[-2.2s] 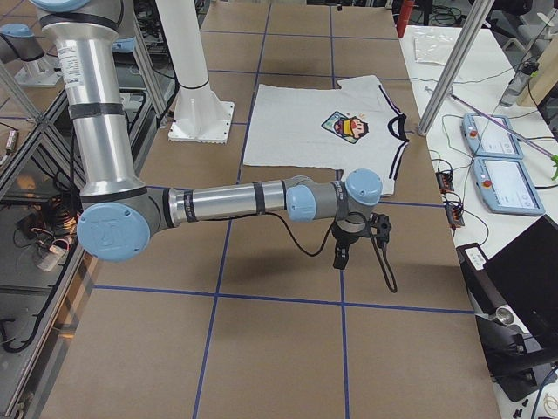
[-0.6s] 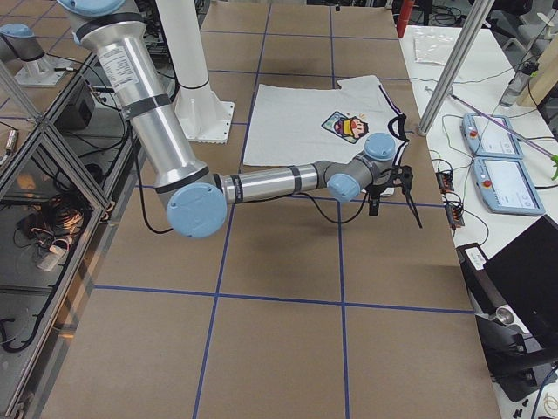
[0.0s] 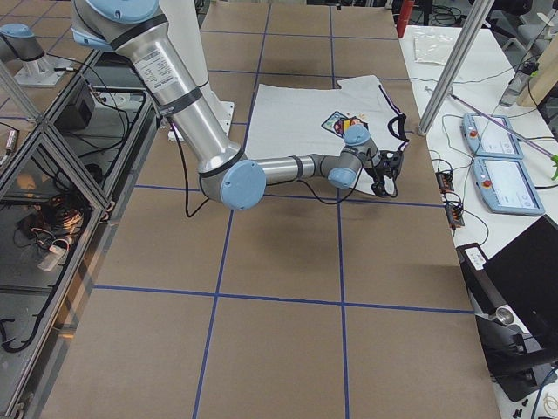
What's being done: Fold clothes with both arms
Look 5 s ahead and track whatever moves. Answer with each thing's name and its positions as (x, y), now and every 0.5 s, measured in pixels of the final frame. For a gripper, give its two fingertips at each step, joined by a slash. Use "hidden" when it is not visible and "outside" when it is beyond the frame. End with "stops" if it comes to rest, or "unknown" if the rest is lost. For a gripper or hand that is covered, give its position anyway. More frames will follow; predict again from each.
robot's left gripper: (343, 4)/(339, 12) (343, 4)/(339, 12) (343, 4)/(339, 12) (343, 5)/(339, 12) (343, 5)/(338, 12) (343, 5)/(338, 12) (343, 6)/(340, 13) (348, 21)/(346, 28) (355, 47)/(356, 52) (362, 66)/(366, 70) (368, 72)/(372, 76)
robot's right gripper: (390, 177)/(386, 194) (394, 184)/(391, 198) (393, 189)/(391, 198) (392, 184)/(392, 184) (386, 154)/(386, 154) (384, 147)/(384, 147) (385, 141)/(384, 146) (380, 117)/(376, 133) (364, 123)/(360, 141) (356, 138)/(352, 156) (354, 144)/(350, 163)

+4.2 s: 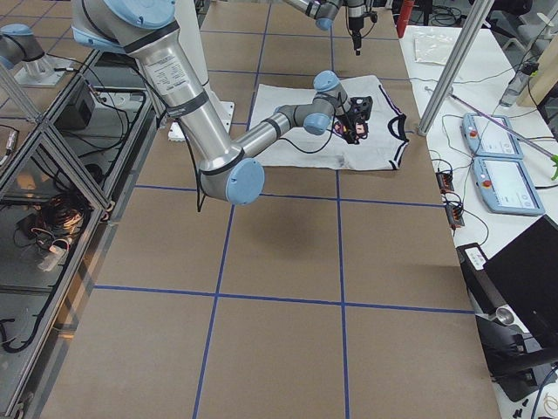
robot's left gripper: (357, 55)/(360, 60) (365, 69)/(369, 73) (369, 74)/(372, 78) (371, 76)/(374, 79) (372, 76)/(374, 78) (373, 76)/(374, 78) (373, 77)/(375, 78) (375, 78)/(375, 78) (379, 79)/(379, 79) (377, 87)/(377, 87) (377, 97)/(377, 97)
robot's right gripper: (361, 127)/(357, 145) (354, 141)/(350, 160) stops

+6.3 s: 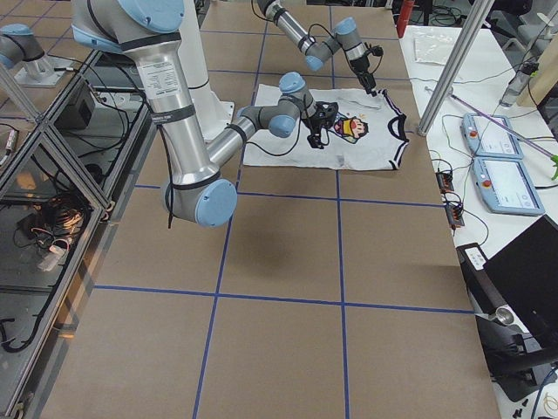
robot's left gripper: (369, 95)/(374, 97) (344, 81)/(348, 82) (334, 77)/(337, 77) (332, 76)/(335, 76) (332, 76)/(335, 76) (332, 76)/(335, 77) (332, 76)/(335, 77) (331, 76)/(335, 77) (310, 77)/(315, 80) (273, 79)/(279, 82) (259, 82)/(264, 86)
robot's right gripper: (328, 129)/(322, 148) (287, 127)/(276, 144) (268, 140)/(254, 154) (254, 151)/(240, 163) (250, 155)/(238, 166) (249, 156)/(239, 165) (248, 158)/(241, 164) (245, 160)/(245, 161) stops

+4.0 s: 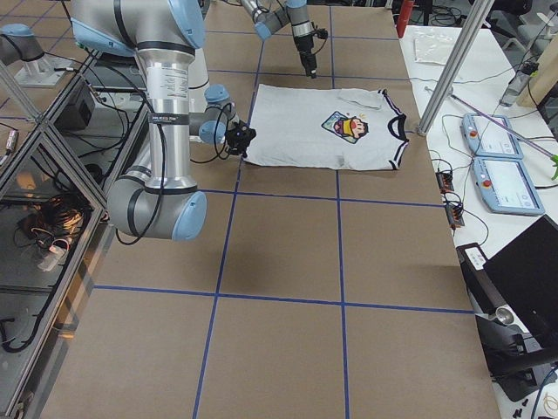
white printed T-shirt: (324, 127) (324, 127) (324, 127) (324, 127) (324, 127) (323, 128) (321, 128) (319, 129) (315, 129) (308, 129) (301, 128)
robot's left gripper: (307, 77)/(312, 79) (272, 79)/(277, 83) (259, 82)/(264, 87) (258, 83)/(262, 87) (258, 84)/(262, 88) (258, 85)/(261, 89) (260, 85)/(260, 85) (257, 81)/(258, 81) (243, 75)/(243, 75) (236, 67)/(236, 67) (251, 59)/(251, 59)
robot's right gripper: (246, 157)/(246, 157) (246, 157)/(246, 157) (246, 157)/(246, 157) (248, 157)/(247, 157) (248, 157)/(248, 157) (248, 156)/(248, 156) (249, 156)/(249, 156) (245, 157)/(244, 157) (224, 155)/(223, 155) (216, 148)/(216, 148) (236, 144)/(236, 144)

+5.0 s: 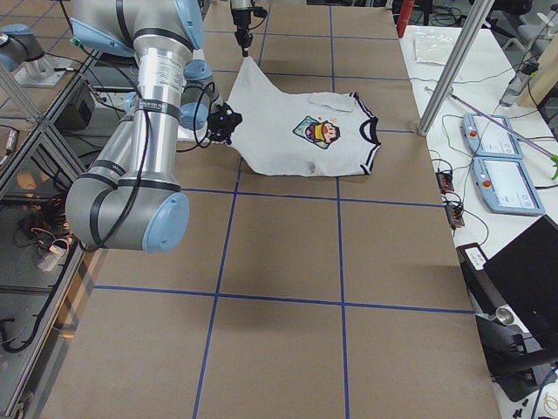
white printed T-shirt: (301, 128) (313, 130) (326, 132) (333, 133) (335, 133) stops
robot's left gripper: (252, 59)/(252, 59) (295, 69)/(295, 69) (331, 76)/(331, 76) (346, 86)/(346, 86) (352, 88)/(352, 88) (356, 86)/(356, 86) (356, 86)/(357, 86) (359, 83)/(361, 84) stops
robot's right gripper: (237, 144)/(237, 144) (286, 142)/(286, 142) (328, 154)/(328, 154) (353, 158)/(353, 158) (366, 159)/(366, 160) (373, 163)/(373, 163) (374, 163)/(374, 164) (380, 157)/(376, 162) (349, 155)/(341, 163) (318, 160)/(308, 169) (310, 166)/(300, 175)

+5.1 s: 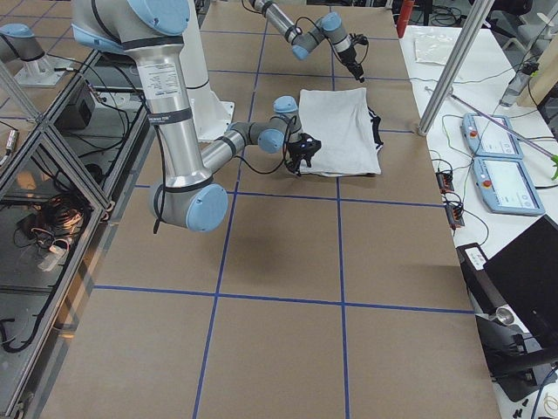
white printed T-shirt: (337, 133) (331, 134) (325, 135) (303, 138) (279, 141) (276, 141) (273, 142) (274, 141) (283, 136) (292, 131) (305, 127)
robot's left gripper: (359, 81)/(363, 83) (358, 80)/(362, 83) (358, 80)/(362, 82) (345, 79)/(349, 80) (326, 83)/(331, 83) (300, 90)/(306, 93) (288, 93)/(294, 97) (286, 96)/(290, 98) (291, 96)/(291, 96) (321, 89)/(322, 89) (359, 94)/(359, 94)
robot's right gripper: (309, 167)/(300, 176) (307, 169)/(301, 175) (298, 163)/(298, 164) (249, 144)/(248, 145) (208, 139)/(204, 141) (219, 134)/(203, 141) (262, 124)/(245, 133) (272, 118)/(255, 127) stops

